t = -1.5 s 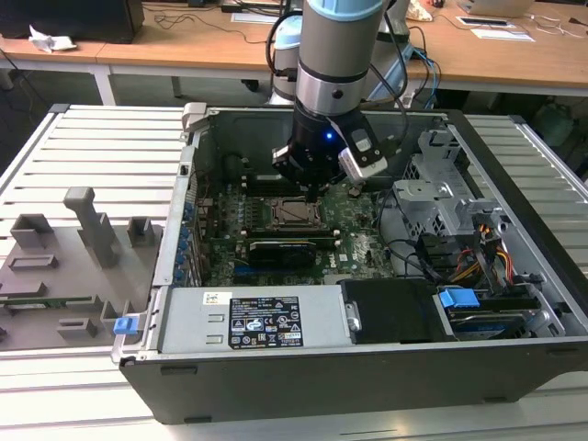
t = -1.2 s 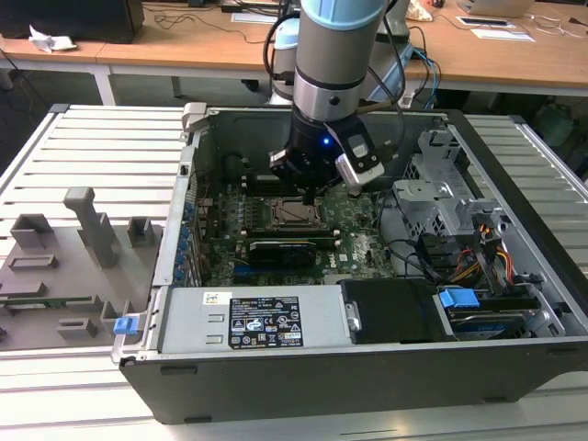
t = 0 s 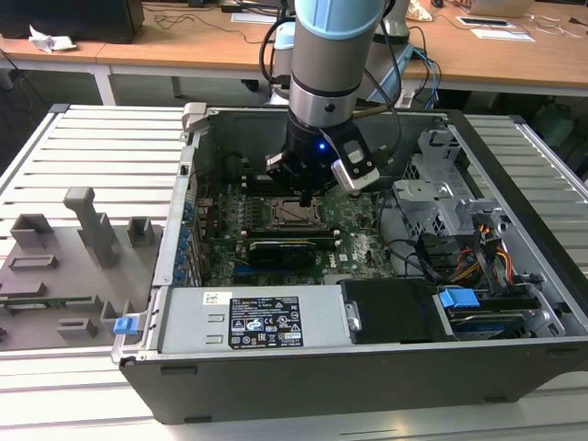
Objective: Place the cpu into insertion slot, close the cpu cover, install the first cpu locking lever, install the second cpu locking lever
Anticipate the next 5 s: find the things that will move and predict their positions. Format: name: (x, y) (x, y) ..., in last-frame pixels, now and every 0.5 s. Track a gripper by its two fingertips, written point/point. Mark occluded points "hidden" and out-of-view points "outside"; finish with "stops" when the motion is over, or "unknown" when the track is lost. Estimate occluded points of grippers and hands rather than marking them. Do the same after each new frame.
gripper: (306, 204)/(305, 204) (306, 204)/(305, 205) (305, 205)/(305, 205) (305, 206)/(304, 206) (303, 209)/(302, 210) (303, 214)/(303, 214) (294, 216)/(293, 216) (289, 219)/(289, 219) (288, 221)/(288, 221) (284, 222)/(284, 222) (282, 224)/(282, 224)

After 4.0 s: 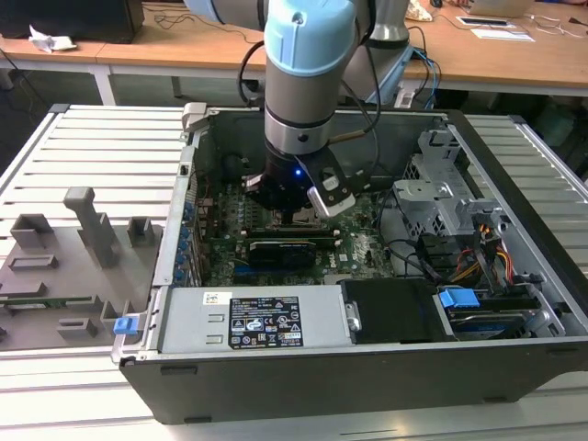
gripper: (288, 221)/(288, 221) (284, 222)/(284, 222) (282, 224)/(282, 224) (281, 225)/(280, 225) (277, 228)/(276, 228) (275, 229)/(274, 229) (274, 230)/(274, 230) stops

